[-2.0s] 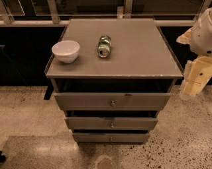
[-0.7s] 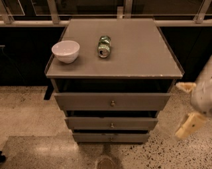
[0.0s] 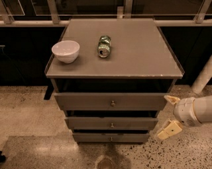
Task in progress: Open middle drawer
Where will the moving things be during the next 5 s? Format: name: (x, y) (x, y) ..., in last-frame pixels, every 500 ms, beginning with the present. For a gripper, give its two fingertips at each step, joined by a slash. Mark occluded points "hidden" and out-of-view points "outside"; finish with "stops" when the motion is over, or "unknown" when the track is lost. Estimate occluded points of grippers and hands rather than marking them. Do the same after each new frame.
robot gripper: (165, 97)/(159, 137) (161, 101)/(150, 138) (157, 105)/(142, 139) (155, 109)/(137, 140) (158, 112)/(137, 141) (159, 119)/(135, 141) (152, 123)/(134, 140) (147, 126)/(137, 135) (142, 129)/(141, 131) (142, 128)/(141, 130) (141, 125)/(140, 127)

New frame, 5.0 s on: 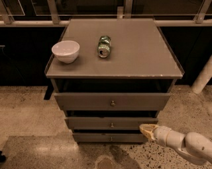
gray drawer with brass knob: (111, 106) (111, 106) (111, 106) (111, 106) (111, 106) (111, 108) (111, 111) (111, 113) (111, 114) (111, 115) (111, 117)
robot gripper: (141, 125)/(140, 127) (141, 119)/(140, 121) (141, 113)/(140, 115) (140, 111)/(139, 113) (138, 111)/(138, 113) (140, 114)/(139, 116) (141, 117)/(140, 119) (142, 120)/(141, 122) (140, 120)/(139, 121) (141, 123)/(140, 125) (141, 125)/(141, 127)

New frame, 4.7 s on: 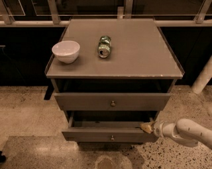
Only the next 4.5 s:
gray drawer with brass knob: (111, 116) (111, 117) (111, 120) (111, 123) (111, 126) (112, 129) stops
robot gripper: (141, 124)/(140, 126) (141, 126)/(141, 128) (142, 129)/(141, 131) (142, 132)/(142, 134) (143, 136)/(142, 138) (143, 139)/(143, 141) (143, 136)/(143, 138) (145, 128)/(145, 130) (148, 122)/(148, 124) (149, 121)/(149, 123)

